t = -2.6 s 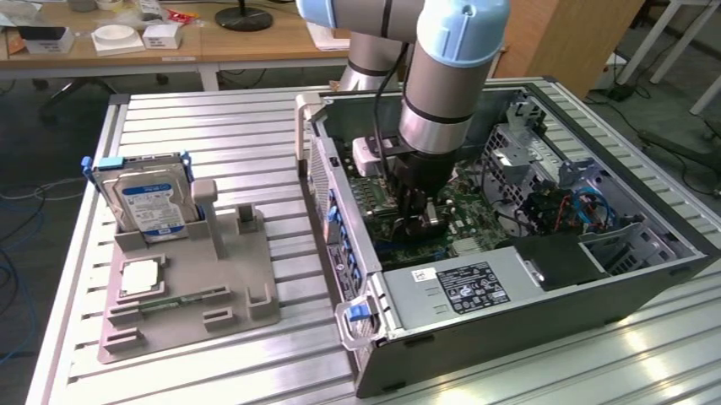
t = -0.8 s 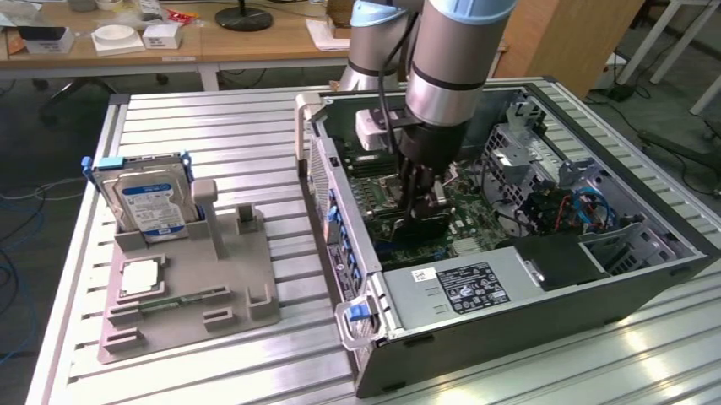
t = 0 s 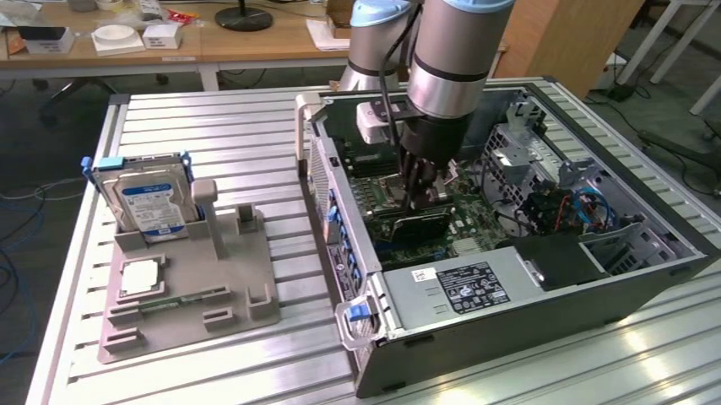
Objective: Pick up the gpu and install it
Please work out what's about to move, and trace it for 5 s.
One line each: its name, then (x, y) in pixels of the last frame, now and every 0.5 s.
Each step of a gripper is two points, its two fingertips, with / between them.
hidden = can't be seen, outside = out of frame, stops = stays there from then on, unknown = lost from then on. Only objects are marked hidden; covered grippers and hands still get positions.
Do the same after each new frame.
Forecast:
gripper: (407, 210)/(411, 219) (409, 214)/(409, 215) (409, 214)/(409, 215) (409, 214)/(409, 215) (409, 214)/(409, 215) (402, 216)/(402, 216) (400, 216)/(400, 216) (394, 216)/(394, 216) (387, 216)/(387, 216) (384, 211)/(384, 211) (383, 205)/(383, 205)

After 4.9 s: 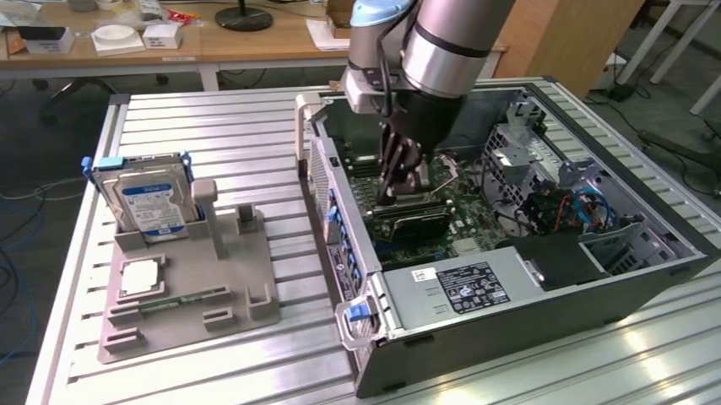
gripper: (384, 206)/(384, 206) (375, 205)/(375, 205) (370, 205)/(370, 205) (367, 205)/(367, 205) (360, 205)/(360, 205) stops

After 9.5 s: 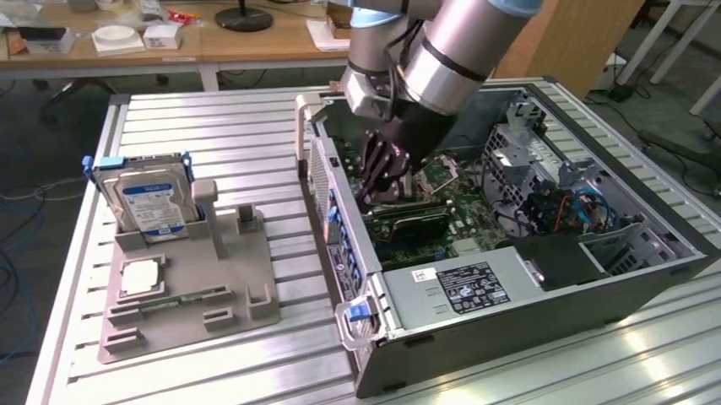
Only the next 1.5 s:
gripper: (359, 213)/(359, 213) (367, 211)/(367, 211) (372, 212)/(372, 212) (381, 212)/(381, 213)

